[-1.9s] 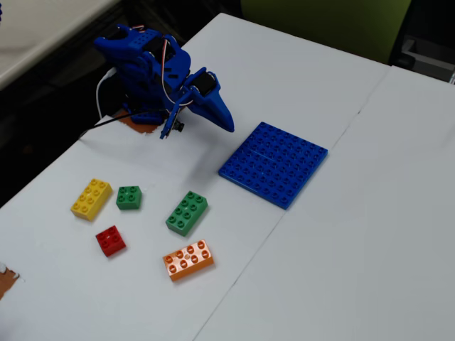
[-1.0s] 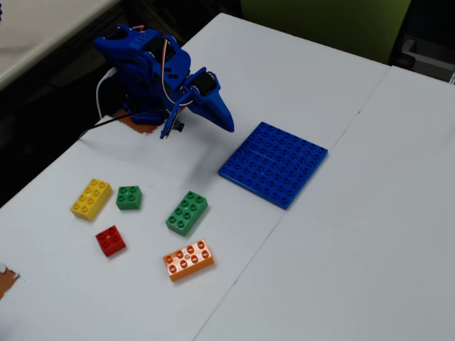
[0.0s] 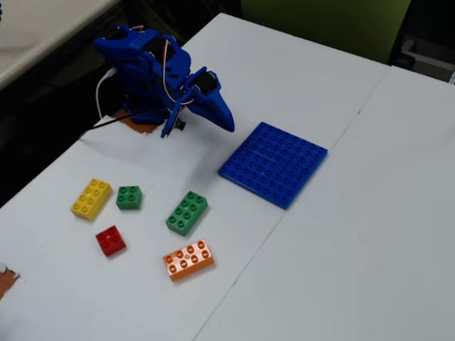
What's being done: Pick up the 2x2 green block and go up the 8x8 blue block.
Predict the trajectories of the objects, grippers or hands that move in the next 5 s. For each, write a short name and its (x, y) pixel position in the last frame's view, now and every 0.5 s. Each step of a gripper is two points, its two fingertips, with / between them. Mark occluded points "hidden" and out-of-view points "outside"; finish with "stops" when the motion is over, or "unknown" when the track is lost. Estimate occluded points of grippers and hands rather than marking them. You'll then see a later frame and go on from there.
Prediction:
2x2 green block: (129, 198) (129, 198) (129, 198) (129, 198) (129, 198) (129, 198) (127, 198) (130, 188) (155, 134) (180, 81) (256, 52)
blue robot gripper: (232, 131)/(234, 129) (195, 141)/(213, 135) (158, 151)/(193, 142) (122, 161)/(172, 149) (116, 178)/(160, 168) (110, 195)/(148, 186) (112, 198)/(142, 192) (119, 190)/(141, 185) (143, 140)/(166, 130) (168, 91)/(190, 76) (244, 70)/(260, 42)

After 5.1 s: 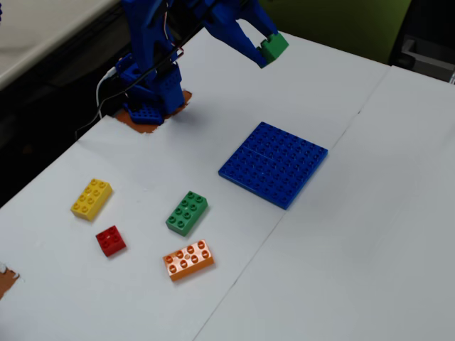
2x2 green block: (274, 48) (284, 81) (274, 116) (271, 126) stops
blue robot gripper: (262, 67)/(276, 36) (274, 94)/(285, 71) (264, 128)/(276, 107) (261, 138)/(273, 118) (259, 139)/(271, 119) stops

